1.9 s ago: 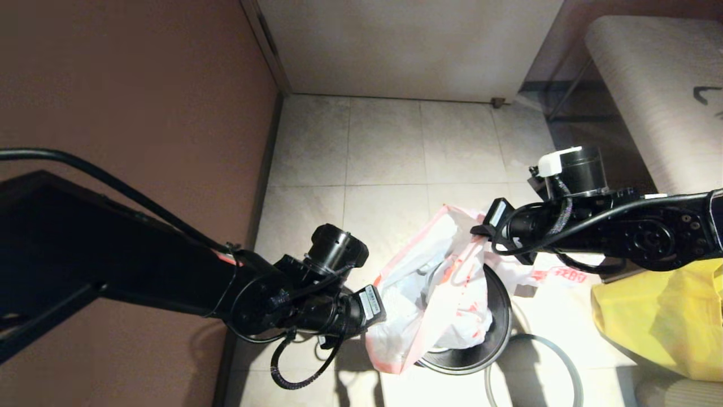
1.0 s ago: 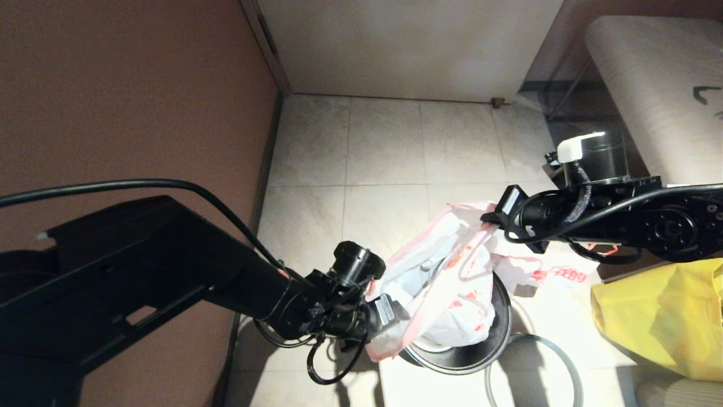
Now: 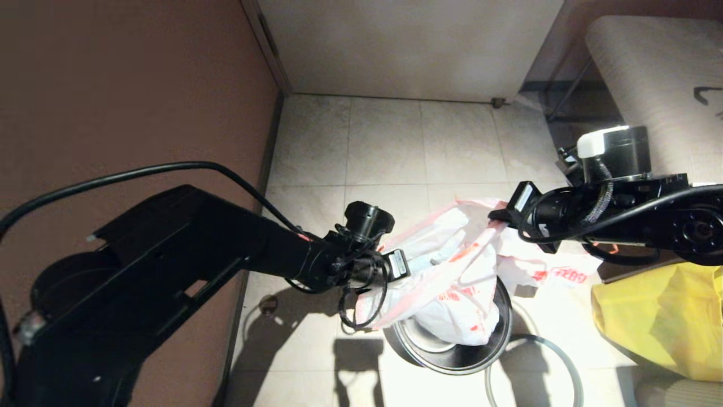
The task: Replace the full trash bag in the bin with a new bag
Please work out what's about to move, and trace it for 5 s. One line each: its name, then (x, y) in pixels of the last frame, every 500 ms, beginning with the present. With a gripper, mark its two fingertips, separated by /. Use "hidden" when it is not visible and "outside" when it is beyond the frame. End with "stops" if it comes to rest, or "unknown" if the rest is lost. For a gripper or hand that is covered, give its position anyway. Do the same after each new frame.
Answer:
white plastic bag with red print: (438, 279) (439, 275) (439, 267) (440, 273) (441, 275) (442, 274) (442, 274) (442, 274) (444, 274) (447, 272) (456, 274)
robot's left gripper: (398, 277)/(399, 276) (408, 249)/(408, 248) (417, 216)/(418, 216) (405, 217)/(406, 217) (376, 304)/(377, 304) (379, 303)/(379, 302) (363, 313)/(383, 301) (363, 320)/(399, 299) (378, 318)/(406, 302) (389, 304)/(389, 303) (375, 285)/(376, 285)
robot's right gripper: (493, 214)/(493, 215) (496, 225)/(497, 226) (504, 221)/(504, 222) (501, 232)/(502, 233) (497, 232)/(498, 232) (497, 232)/(498, 232) (497, 231)/(498, 232) (497, 230)/(497, 230) (499, 226)/(499, 227) (501, 225)/(502, 226) (525, 284)/(526, 285)

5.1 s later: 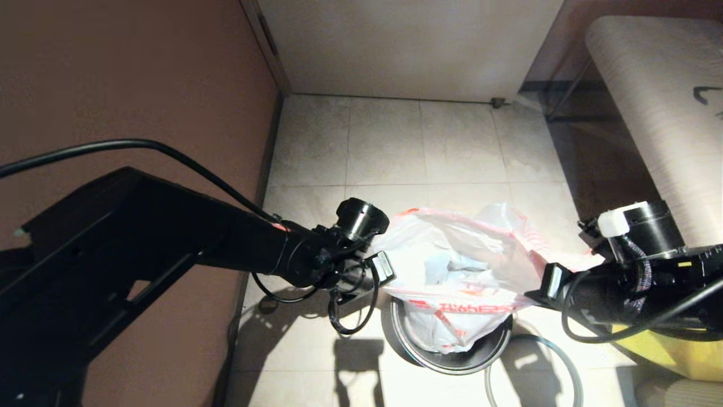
white plastic bag with red print: (458, 275) (472, 291) (463, 308) (448, 306) (415, 282) (411, 284) (407, 287) (403, 290) (400, 291) (396, 288) (391, 268)
black round trash bin: (446, 315) (446, 315) (446, 315) (443, 312) (411, 291) (408, 289) (405, 287) (402, 285) (401, 285) (399, 281) (395, 266)
robot's left gripper: (376, 283)/(376, 283) (389, 305)/(390, 305) (377, 325)/(378, 325) (369, 328)/(370, 328) (344, 304)/(345, 304) (314, 281)/(315, 281) (334, 293)/(335, 293) (335, 320)/(336, 320) (333, 334)/(334, 334) (327, 311)/(328, 311) (327, 286)/(328, 285)
robot's right gripper: (529, 295)/(530, 295) (548, 338)/(549, 339) (535, 353)/(536, 354) (510, 337)/(511, 337) (465, 298)/(466, 298) (434, 275)/(434, 275) (455, 291)/(456, 291) (475, 319)/(476, 319) (475, 339)/(476, 339) (457, 314)/(457, 314) (447, 280)/(447, 280)

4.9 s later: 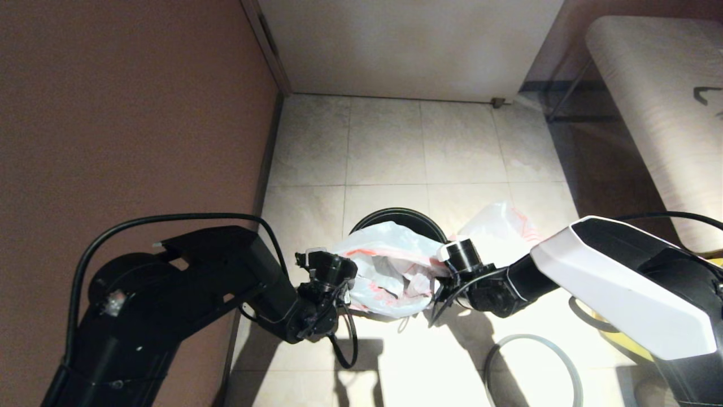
white plastic bag with red print: (391, 270) (391, 261) (389, 263) (391, 263) (393, 263) (393, 262) (382, 254) (372, 247) stops
black round trash bin: (395, 268) (393, 261) (393, 261) (393, 261) (393, 261) (393, 257) (384, 252) (376, 250) stops
robot's left gripper: (325, 290)/(326, 290) (330, 276)/(333, 276) (303, 301)/(332, 296) (323, 285)/(361, 275) (347, 284)/(372, 277) (360, 283)/(368, 281) (341, 267)/(347, 265) (329, 258)/(334, 256) stops
robot's right gripper: (449, 287)/(450, 287) (447, 271)/(448, 271) (449, 272)/(449, 272) (448, 272)/(449, 272) (448, 271)/(449, 271) (444, 274)/(445, 274) (430, 263)/(431, 263) (422, 261)/(423, 261) (433, 265)/(434, 265) (432, 282)/(433, 282) (430, 269)/(438, 268)

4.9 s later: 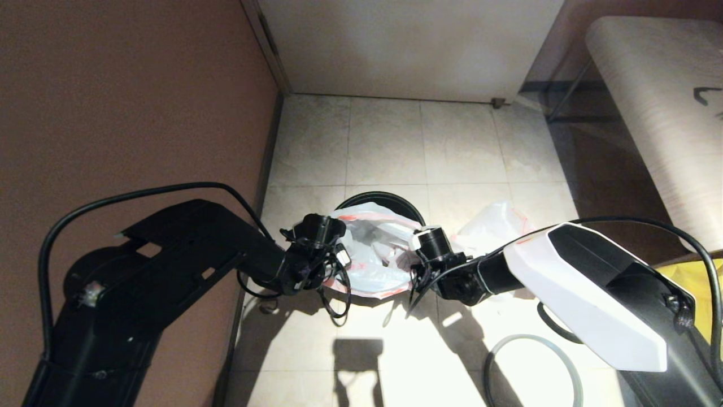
white plastic bag with red print: (373, 251) (376, 253) (379, 255) (382, 257) (382, 258) (383, 259) (392, 267) (397, 273) (404, 286) (416, 296) (425, 301)
black round trash bin: (375, 250) (377, 251) (380, 253) (382, 254) (382, 255) (383, 255) (390, 261) (395, 269) (402, 282) (414, 294) (422, 300)
robot's left gripper: (330, 263)/(334, 261) (331, 263)/(335, 261) (331, 263)/(335, 261) (336, 266)/(340, 264) (337, 267)/(342, 265) (338, 268)/(342, 266) (342, 274)/(347, 272) (346, 282)/(351, 280) (354, 296)/(359, 295) (365, 305)/(370, 304) (374, 304)/(379, 304)
robot's right gripper: (430, 267)/(434, 267) (427, 274)/(456, 274) (424, 271)/(451, 271) (428, 255)/(429, 255) (443, 264)/(444, 264) (420, 263)/(421, 263) (441, 260)/(441, 260) (458, 253)/(459, 253) (460, 240)/(461, 240) (456, 235)/(457, 235) (444, 233)/(444, 233)

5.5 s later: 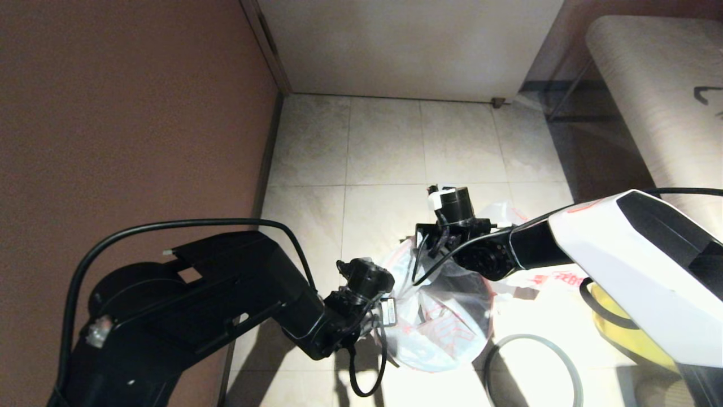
white plastic bag with red print: (434, 305) (438, 308) (437, 302) (424, 288) (411, 270) (401, 267) (392, 285) (384, 295) (385, 292) stops
black round trash bin: (430, 306) (435, 310) (434, 306) (422, 292) (410, 276) (401, 273) (393, 287) (386, 295) (387, 292) stops
robot's left gripper: (378, 307)/(383, 307) (382, 304)/(387, 304) (381, 294)/(387, 295) (369, 283)/(374, 283) (355, 266)/(360, 266) (350, 265)/(355, 264) (345, 279)/(350, 278) (326, 288)/(331, 288) (332, 288)/(337, 288) (323, 288)/(349, 287) (317, 283)/(356, 279)
robot's right gripper: (430, 228)/(431, 228) (416, 231)/(417, 231) (414, 230)/(415, 230) (448, 214)/(449, 214) (464, 209)/(464, 209) (482, 200)/(483, 200) (500, 206)/(501, 206) (513, 240)/(513, 240) (524, 239)/(525, 239) (536, 238)/(536, 238) (547, 238)/(548, 238)

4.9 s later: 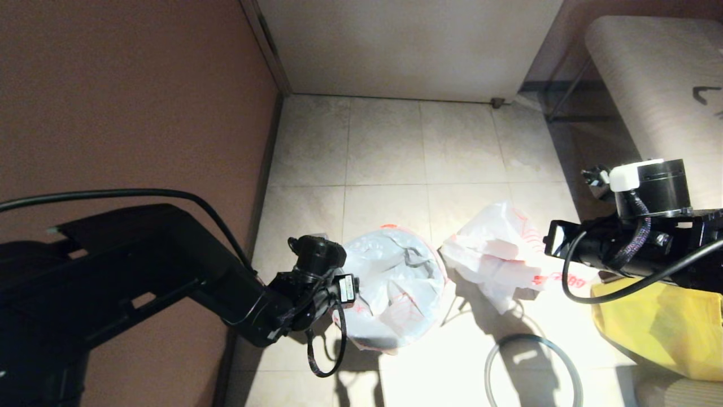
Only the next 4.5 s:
robot's left gripper: (318, 284)/(356, 281) (329, 284)/(350, 283) (321, 280)/(322, 280) (325, 281)/(326, 281) (322, 290)/(323, 290) (317, 293)/(317, 293) (315, 294)/(316, 294) (317, 293)/(318, 293) (327, 286)/(328, 286) (362, 283)/(362, 283)
robot's right gripper: (547, 238)/(548, 238) (535, 246)/(536, 246) (481, 270)/(481, 270) (457, 267)/(458, 267) (442, 275)/(443, 275) (445, 278)/(446, 278) (450, 277)/(450, 277) (447, 284)/(448, 284) (461, 283)/(461, 283) (499, 269)/(500, 269)

